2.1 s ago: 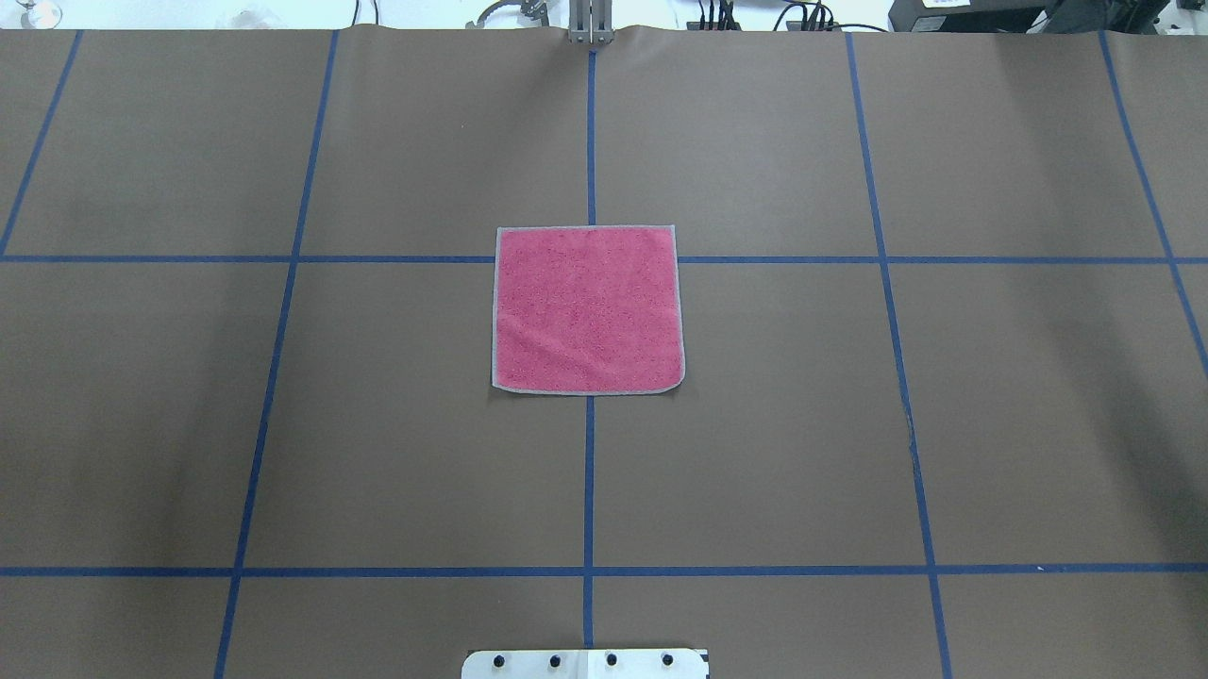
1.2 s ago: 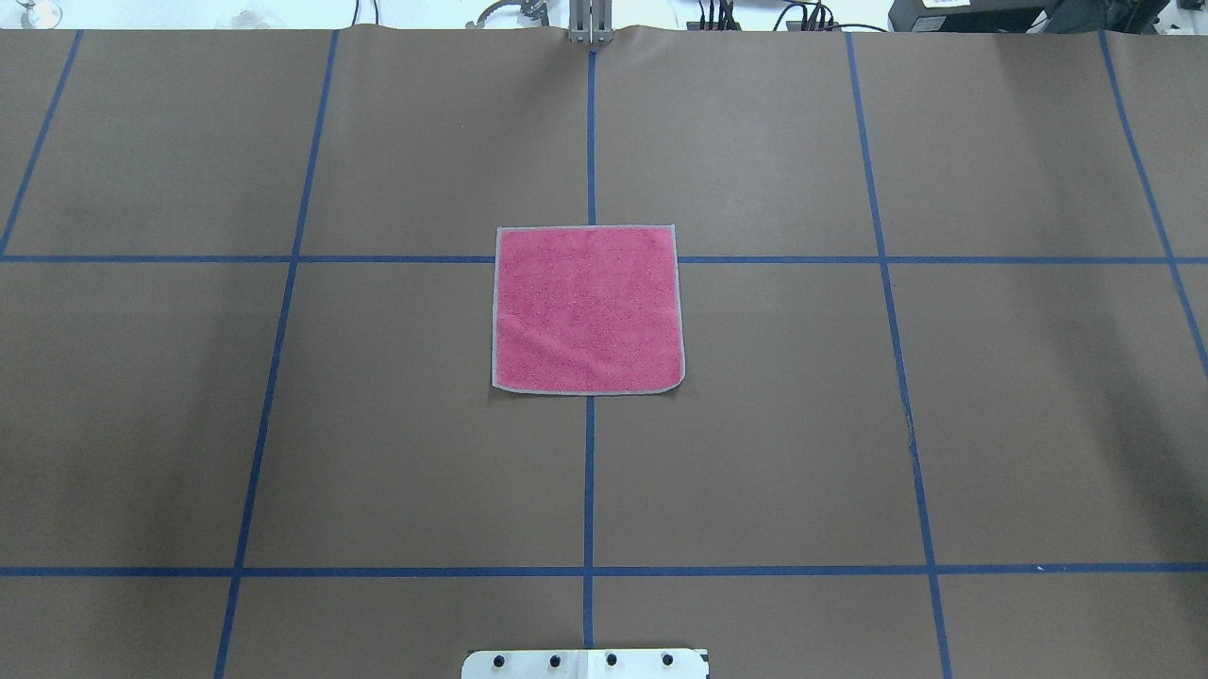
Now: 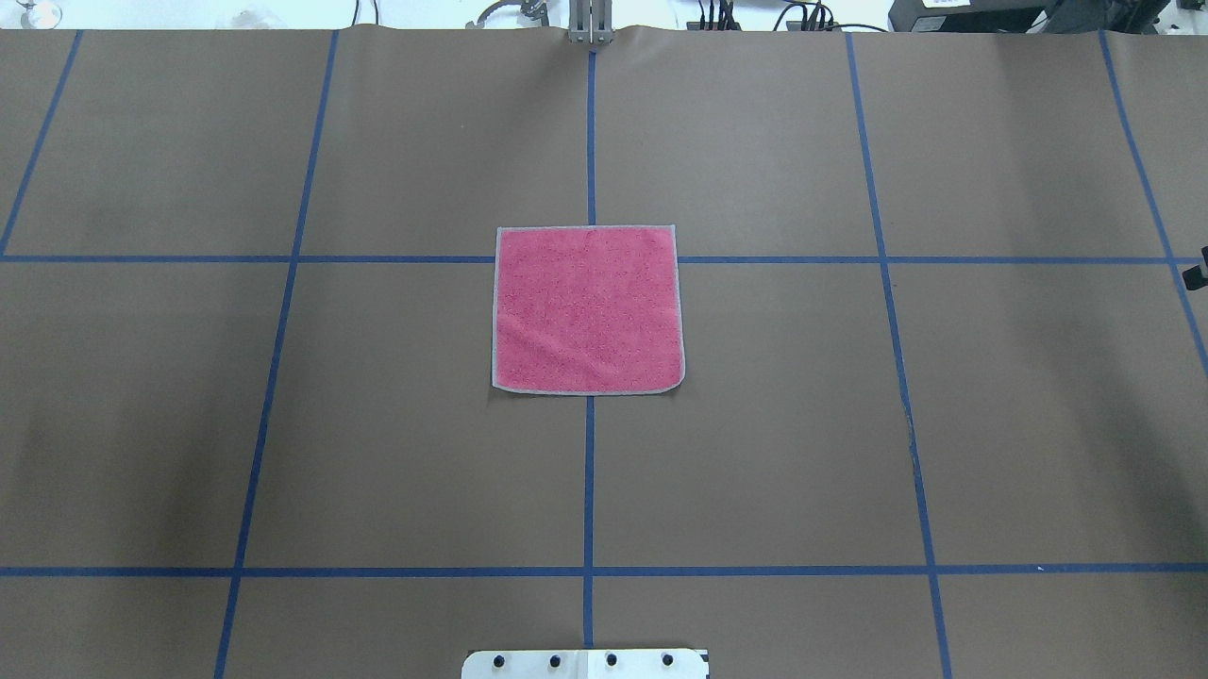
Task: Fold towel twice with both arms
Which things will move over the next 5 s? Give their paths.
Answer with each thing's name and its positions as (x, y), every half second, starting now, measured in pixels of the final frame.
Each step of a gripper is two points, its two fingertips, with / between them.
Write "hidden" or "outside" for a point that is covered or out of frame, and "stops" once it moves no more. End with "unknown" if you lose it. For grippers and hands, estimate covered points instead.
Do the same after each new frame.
robot's left gripper: outside outside outside (57, 255)/(123, 232) (225, 273)/(289, 243) (338, 308)/(401, 275) (353, 314)/(416, 279) stops
robot's right gripper: (1189, 284)/outside (1056, 289)/(1124, 296) (858, 286)/(927, 307) (703, 323)/(767, 357) (658, 334)/(717, 372) (647, 339)/(702, 379) (651, 349)/(693, 381) (659, 356)/(686, 377) (658, 358)/(684, 380) (654, 367)/(677, 388) (658, 370)/(678, 387)

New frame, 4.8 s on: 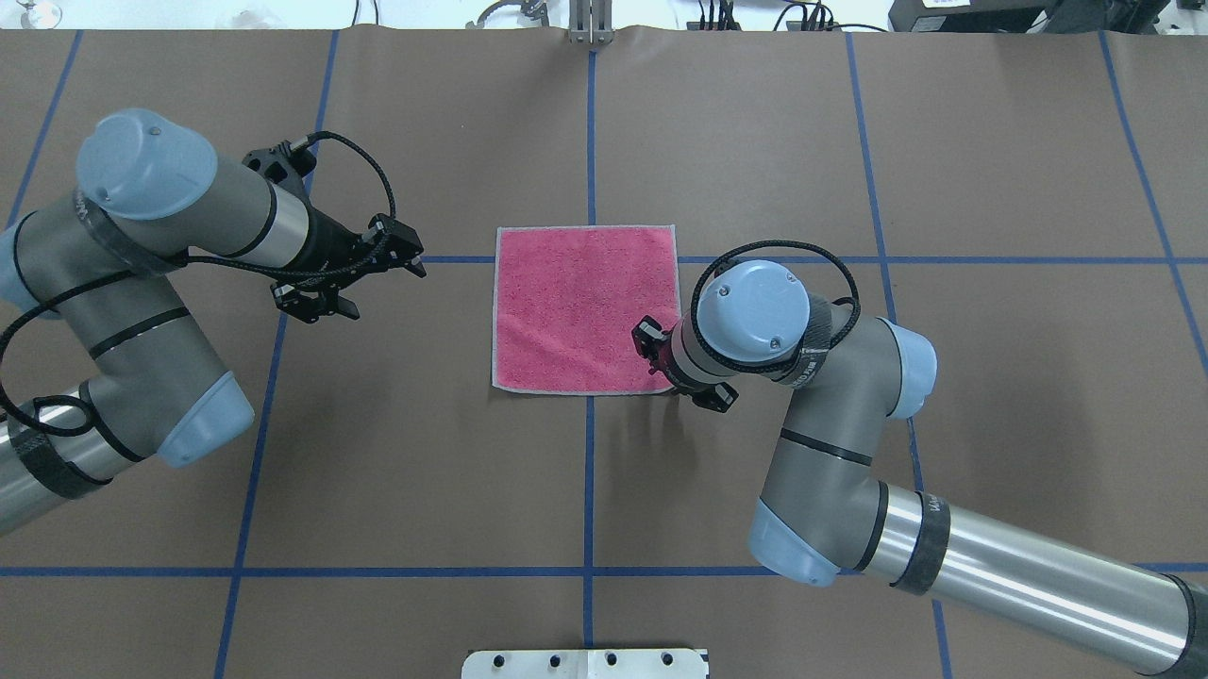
pink and grey towel: (587, 311) (587, 311) (587, 311) (587, 311) (587, 311) (590, 315) (597, 328) (602, 334) stops
robot's left gripper: (361, 313)/(421, 274) (361, 313)/(422, 274) (361, 313)/(422, 275) (362, 314)/(422, 275) (364, 317)/(425, 279) (373, 319)/(433, 280) (418, 363)/(476, 323) (466, 413)/(516, 380) (486, 423)/(518, 403) (492, 420)/(520, 404) (499, 418)/(521, 404)
robot's right gripper: (656, 369)/(677, 387) (664, 371)/(683, 388) (666, 373)/(681, 385) (667, 372)/(682, 384) (677, 378)/(678, 378) (684, 382)/(684, 382) (691, 407)/(691, 407) (693, 414)/(693, 414) stops

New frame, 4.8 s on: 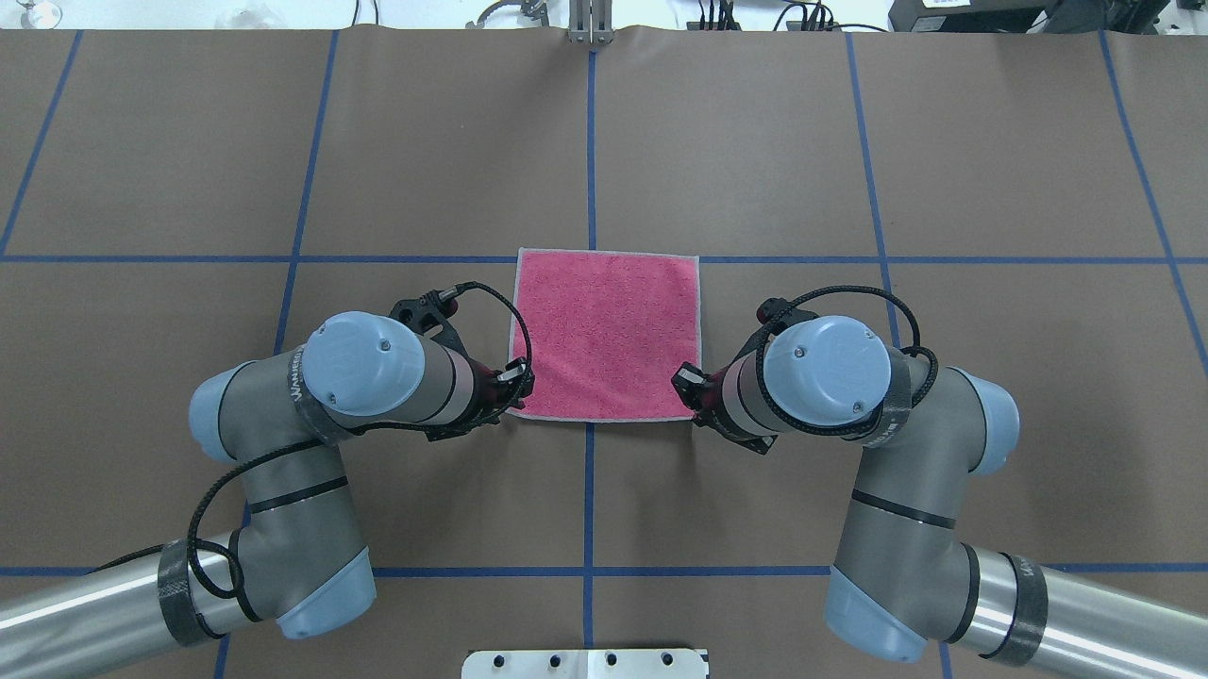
pink and grey towel: (606, 336) (606, 336) (605, 340) (602, 350) (597, 380) (600, 398) (604, 411) (606, 419) (608, 421) (607, 406) (606, 390)
robot's left gripper: (498, 419)/(522, 403) (505, 414)/(517, 407) (515, 408)/(515, 408) (505, 417)/(505, 417) (508, 447)/(508, 447) (510, 458)/(510, 458) (510, 467)/(510, 467) (508, 472)/(508, 472) (511, 472)/(511, 472) (519, 436)/(519, 436) (524, 395)/(524, 395)
robot's right gripper: (700, 417)/(700, 417) (700, 416)/(700, 416) (699, 417)/(699, 417) (704, 422)/(704, 422) (706, 442)/(706, 442) (709, 466)/(709, 466) (705, 486)/(705, 486) (705, 500)/(705, 500) (703, 504)/(703, 504) (709, 436)/(709, 436) (706, 379)/(706, 379)

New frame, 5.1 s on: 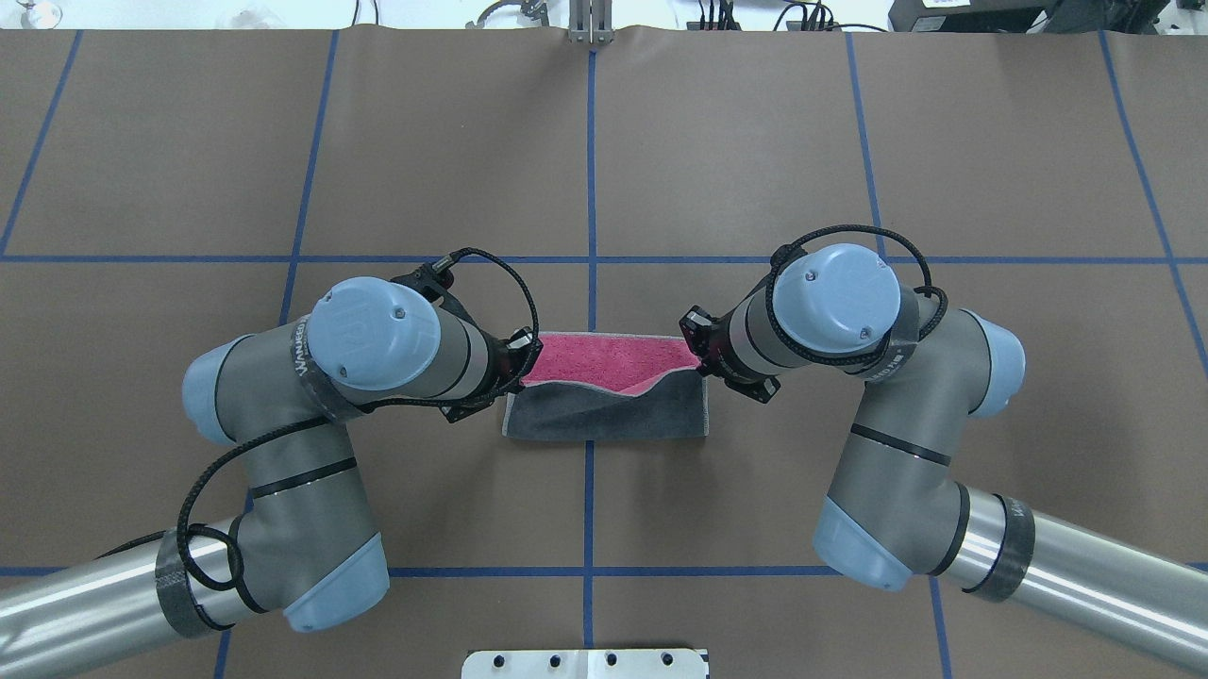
robot's left gripper: (520, 387)/(520, 387) (509, 363)/(509, 363) (528, 340)/(528, 340) (523, 327)/(523, 327) (519, 328)/(519, 328) (518, 329)/(518, 329) (517, 329)/(517, 329) (515, 329)/(517, 328) (503, 337)/(526, 316) (498, 326)/(522, 304) (486, 316)/(516, 287)
robot's right gripper: (705, 369)/(705, 369) (709, 349)/(709, 349) (709, 346)/(709, 346) (707, 344)/(707, 344) (706, 342)/(706, 342) (707, 340)/(707, 340) (698, 333)/(705, 339) (692, 326)/(709, 342) (690, 326)/(709, 343) (689, 340)/(711, 361) (683, 374)/(710, 409)

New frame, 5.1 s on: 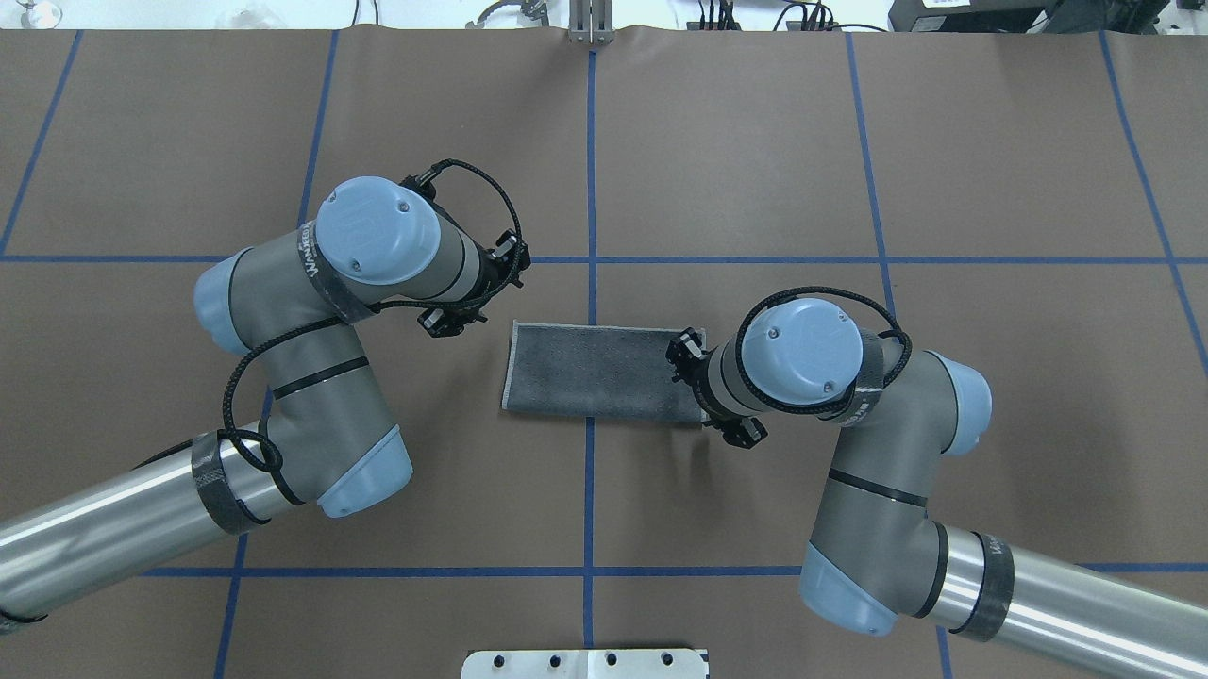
pink and grey towel: (606, 373) (606, 373) (605, 373) (604, 373) (607, 382) (616, 402) (624, 423) (626, 435) (627, 446) (629, 456) (629, 456)
robot's left gripper: (484, 316)/(517, 285) (483, 317)/(518, 284) (483, 317)/(517, 284) (482, 317)/(516, 284) (478, 319)/(513, 286) (480, 319)/(515, 286) (484, 319)/(519, 285) (485, 321)/(520, 287) (496, 350)/(531, 317) (510, 405)/(541, 380) (515, 420)/(540, 401)
robot's right gripper: (681, 379)/(709, 416) (679, 394)/(705, 434) (684, 401)/(707, 437) (691, 411)/(704, 430) (694, 417)/(694, 417) (699, 433)/(699, 433) (676, 521)/(676, 521) (660, 529)/(682, 555) (660, 445)/(709, 509) (676, 359)/(725, 420) (674, 345)/(722, 406)

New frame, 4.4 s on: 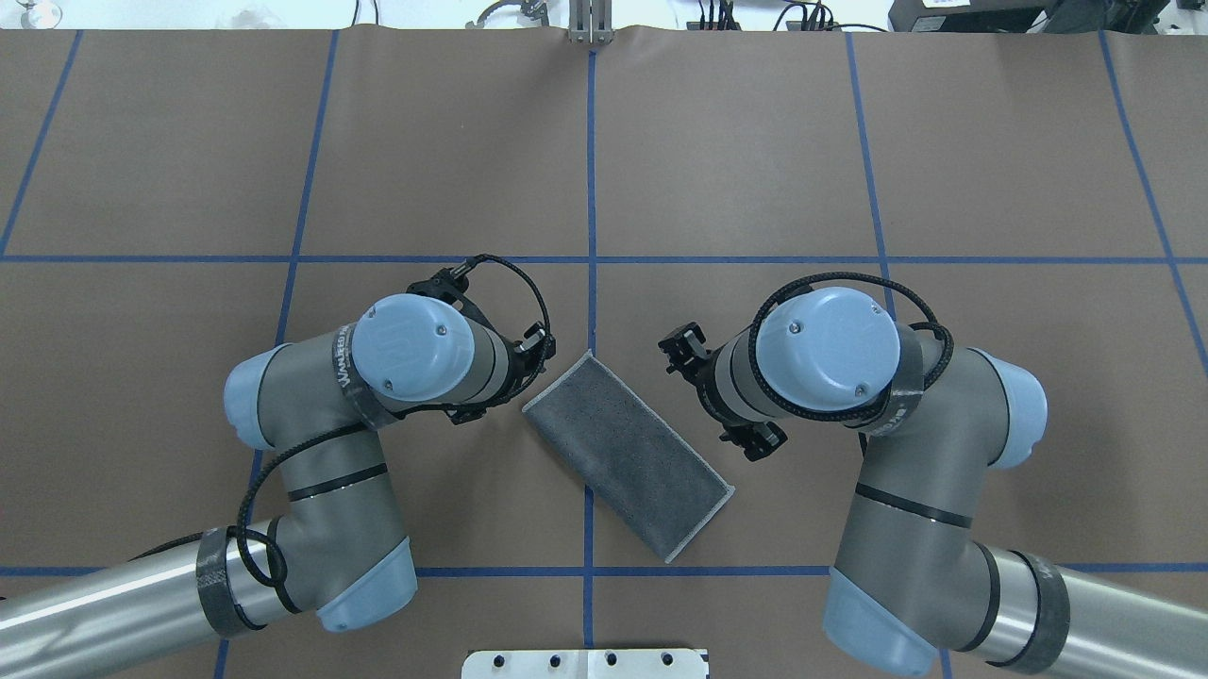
robot's left gripper: (508, 399)/(541, 372) (515, 420)/(541, 399) (519, 421)/(537, 407) (523, 418)/(534, 410) (529, 414)/(530, 414) (534, 412)/(534, 412) (528, 418)/(543, 406) (529, 417)/(539, 409) (526, 421)/(538, 411) (534, 419)/(534, 419) (541, 392)/(541, 392)
robot's right gripper: (676, 367)/(725, 429) (673, 345)/(722, 406) (678, 338)/(726, 399) (683, 331)/(731, 392) (686, 328)/(733, 390) stops

